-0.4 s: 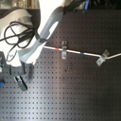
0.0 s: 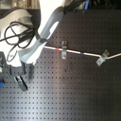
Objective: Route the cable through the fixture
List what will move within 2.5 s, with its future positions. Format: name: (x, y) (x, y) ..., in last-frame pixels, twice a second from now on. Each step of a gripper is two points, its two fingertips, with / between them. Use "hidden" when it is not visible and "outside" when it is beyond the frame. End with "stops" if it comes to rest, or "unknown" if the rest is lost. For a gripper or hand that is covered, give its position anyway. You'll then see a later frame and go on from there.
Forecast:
white cable with red and blue marks: (72, 52) (72, 52) (72, 52) (72, 52) (73, 50) (74, 49)
robot gripper: (27, 46)/(27, 44) (26, 49)/(27, 47) (26, 53)/(26, 50) (26, 56)/(26, 53) (28, 56)/(29, 53) (31, 55)/(31, 53)

